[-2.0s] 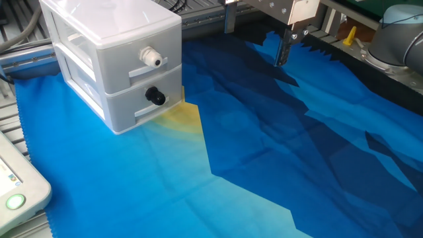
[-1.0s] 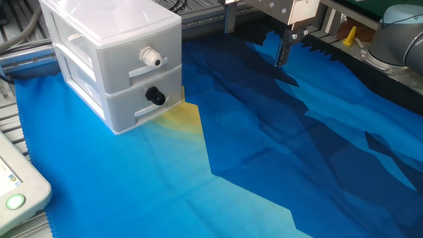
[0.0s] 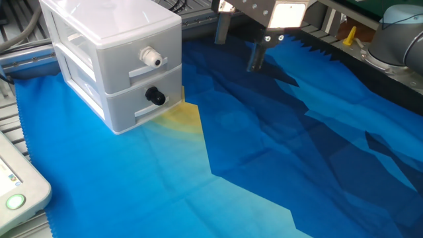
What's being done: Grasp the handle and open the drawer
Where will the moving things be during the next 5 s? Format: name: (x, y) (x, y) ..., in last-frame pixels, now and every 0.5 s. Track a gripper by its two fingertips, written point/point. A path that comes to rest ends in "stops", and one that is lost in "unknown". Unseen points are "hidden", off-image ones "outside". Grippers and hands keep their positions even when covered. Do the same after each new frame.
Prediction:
gripper: (237, 53)/(234, 51) (235, 54)/(233, 52) (235, 54)/(233, 52) (235, 54)/(233, 52) (229, 53)/(226, 51) (206, 43)/(204, 41) (185, 35)/(182, 32) (172, 22)/(169, 19) (134, 9)/(131, 5) (138, 16)/(135, 12) (135, 10)/(131, 7)

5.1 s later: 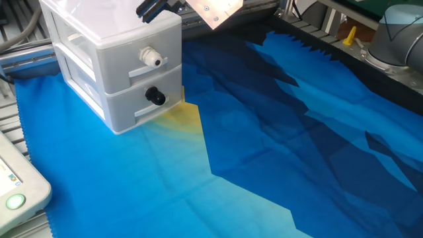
gripper: (133, 8)/(129, 4) (132, 12)/(128, 8) (137, 24)/(134, 20) (141, 28)/(138, 24) (148, 34)/(145, 31) (137, 31)/(133, 27) stops

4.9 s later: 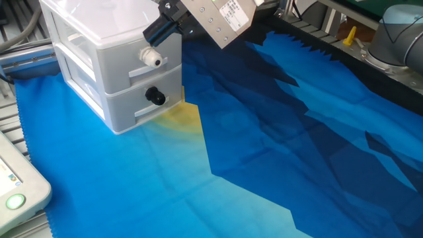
gripper: (136, 28)/(132, 25) (136, 31)/(133, 28) (141, 39)/(137, 35) (141, 39)/(137, 35) (142, 40)/(139, 36) (143, 40)/(139, 36) (143, 40)/(139, 36) (143, 40)/(140, 36) (144, 41)/(140, 37) (143, 41)/(139, 37) (131, 34)/(128, 30)

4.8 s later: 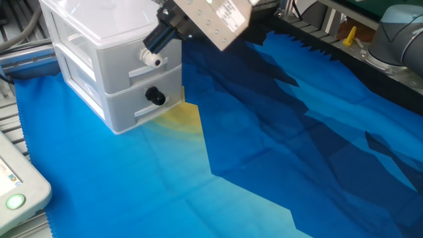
gripper: (136, 38)/(132, 34) (128, 28)/(124, 24) (133, 32)/(129, 29) (140, 41)/(137, 38) (146, 44)/(143, 41) (145, 44)/(143, 41) (159, 45)/(156, 42) (159, 42)/(157, 39) (165, 46)/(162, 43) (154, 33)/(151, 30) (155, 37)/(153, 34)

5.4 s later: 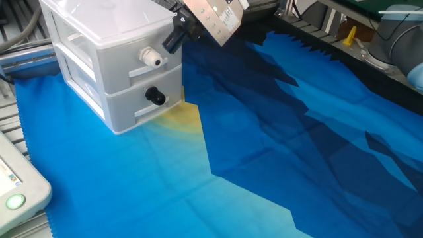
gripper: (159, 42)/(156, 39) (164, 49)/(148, 34) (167, 54)/(152, 40) (161, 53)/(146, 39) (159, 53)/(144, 40) (158, 54)/(143, 40) (155, 51)/(140, 37) (151, 48)/(143, 40) (155, 51)/(139, 37) (151, 47)/(135, 32) (154, 51)/(137, 36)

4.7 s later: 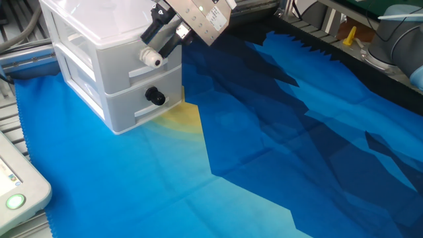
gripper: (152, 48)/(135, 33) (157, 54)/(141, 39) (151, 48)/(143, 41) (151, 52)/(135, 38) (149, 56)/(132, 42) (145, 60)/(128, 46) (141, 61)/(123, 47) (137, 62)/(127, 55) (137, 64)/(128, 57) (132, 60)/(129, 57) (131, 60)/(128, 58)

